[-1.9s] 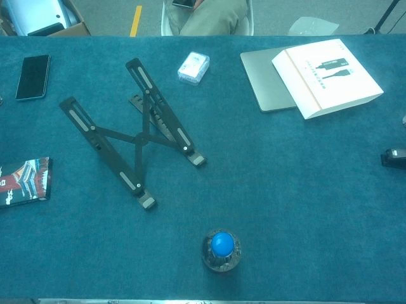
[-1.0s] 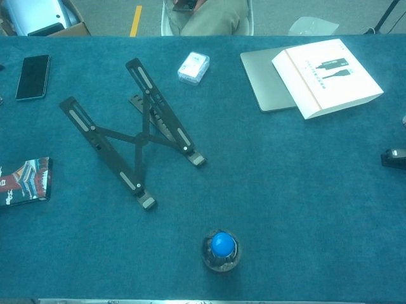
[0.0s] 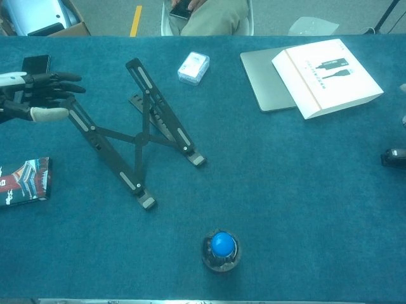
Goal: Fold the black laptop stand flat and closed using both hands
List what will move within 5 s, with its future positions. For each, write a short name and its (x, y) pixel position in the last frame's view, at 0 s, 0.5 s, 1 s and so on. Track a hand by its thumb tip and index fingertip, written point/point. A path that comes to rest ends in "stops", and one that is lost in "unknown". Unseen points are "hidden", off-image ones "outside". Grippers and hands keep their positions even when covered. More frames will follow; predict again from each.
black laptop stand: (136, 135) (136, 135) (138, 135) (143, 137) (149, 142) (154, 146) stops
left robot hand: (69, 113)/(82, 79) (69, 112)/(86, 86) (62, 117)/(88, 95) (51, 137)/(91, 107) (60, 152)/(106, 118) (78, 147)/(126, 118) (92, 140)/(133, 118) (101, 149)/(137, 133) (101, 141)/(136, 128) (88, 126)/(124, 114) (77, 127)/(117, 117)
right robot hand: outside outside outside (396, 95)/(402, 20) outside outside outside outside outside (374, 104)/(373, 30) (317, 110)/(302, 41)

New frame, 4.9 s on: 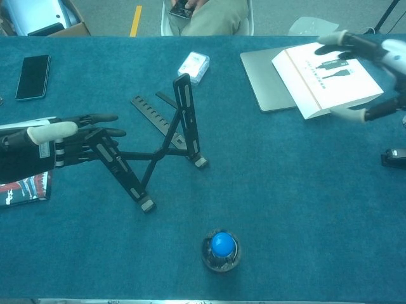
black laptop stand: (154, 145) (154, 145) (154, 145) (154, 145) (153, 146) (150, 149) (151, 158) (155, 161) stops
left robot hand: (78, 128)/(118, 117) (71, 123)/(112, 114) (68, 121)/(109, 114) (65, 119)/(107, 115) (66, 119)/(107, 115) (65, 120)/(107, 116) (66, 120)/(108, 116) (72, 122)/(112, 117) (72, 121)/(111, 118) (69, 119)/(109, 116) (66, 118)/(108, 115)
right robot hand: (330, 110)/(317, 40) (265, 111)/(240, 45) (226, 108)/(199, 53) (194, 107)/(165, 61) (189, 115)/(161, 72) (193, 130)/(166, 90) (205, 137)/(174, 98) (219, 139)/(188, 100) (218, 139)/(188, 99) (210, 147)/(182, 110) (205, 153)/(178, 117)

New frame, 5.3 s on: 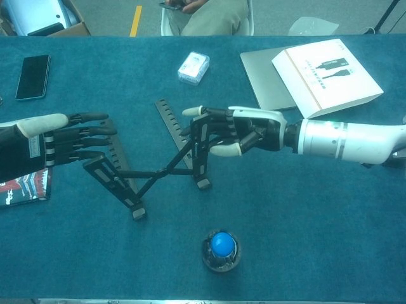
black laptop stand: (155, 163) (155, 163) (155, 163) (152, 159) (149, 155) (152, 154) (152, 155) (152, 155) (152, 155) (155, 154) (173, 153)
left robot hand: (68, 119)/(109, 117) (60, 111)/(101, 108) (49, 96)/(88, 89) (19, 69)/(58, 60) (0, 54)/(37, 46) (12, 77)/(50, 71) (43, 104)/(74, 102) (74, 118)/(94, 119) (92, 123)/(109, 122) (105, 123)/(119, 121) (125, 119)/(139, 118)
right robot hand: (210, 149)/(183, 113) (252, 137)/(216, 94) (283, 167)/(228, 122) (239, 177)/(191, 134) (217, 169)/(180, 127) (221, 152)/(190, 106) (239, 129)/(208, 74) (258, 113)/(231, 52) (270, 109)/(242, 50) (275, 106)/(248, 46) (282, 105)/(256, 44)

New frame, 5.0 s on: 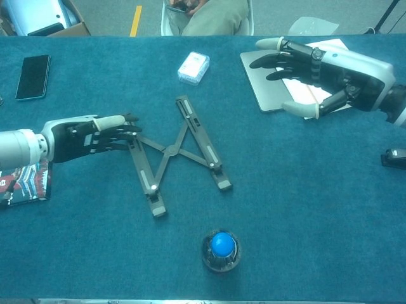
left robot hand: (125, 119)/(139, 118) (125, 122)/(136, 117) (99, 119)/(115, 121) (87, 148)/(107, 137) (86, 176)/(115, 137) (102, 168)/(134, 125) (116, 166)/(150, 125) (127, 165)/(160, 126) (132, 165)/(164, 126) (135, 166)/(167, 126) (136, 167)/(167, 127)
right robot hand: (282, 105)/(256, 44) (283, 105)/(256, 42) (268, 126)/(235, 67) (260, 147)/(222, 94) (264, 150)/(222, 97) (268, 164)/(223, 108) (271, 175)/(230, 121) (270, 182)/(228, 132) (259, 186)/(220, 139) (254, 190)/(214, 145) (250, 192)/(211, 147)

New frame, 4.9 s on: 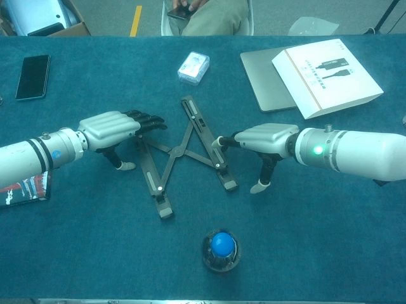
black laptop stand: (179, 154) (176, 156) (175, 158) (176, 162) (178, 164) (177, 164) (177, 163) (177, 163) (176, 163) (173, 164) (169, 164)
right robot hand: (251, 192)/(212, 146) (246, 194)/(208, 149) (240, 195)/(202, 149) (234, 195)/(197, 147) (233, 192)/(196, 144) (237, 186)/(202, 138) (245, 184)/(212, 134) (235, 187)/(203, 141) (228, 186)/(197, 139) (220, 185)/(190, 138) (212, 186)/(182, 139)

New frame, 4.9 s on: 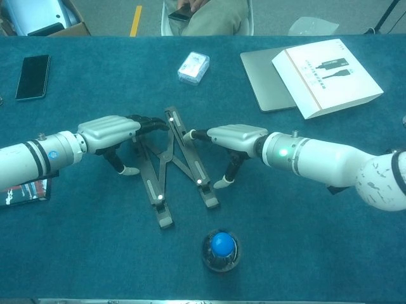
black laptop stand: (170, 164) (167, 165) (166, 167) (166, 167) (166, 167) (166, 167) (166, 167) (165, 167) (161, 168) (156, 169) (152, 172)
left robot hand: (140, 172)/(169, 129) (142, 173)/(171, 129) (141, 170)/(169, 126) (108, 141)/(135, 90) (66, 119)/(86, 59) (53, 114)/(68, 53) (50, 113)/(64, 52) (47, 112)/(60, 50) (43, 111)/(53, 47) (40, 110)/(50, 46) (38, 109)/(46, 44)
right robot hand: (214, 186)/(183, 139) (206, 187)/(176, 139) (202, 184)/(174, 134) (218, 164)/(175, 119) (219, 162)/(159, 132) (203, 161)/(138, 145) (204, 167)/(139, 159) (202, 173)/(137, 169) (197, 177)/(131, 174) (190, 181)/(124, 180) (185, 187)/(118, 187)

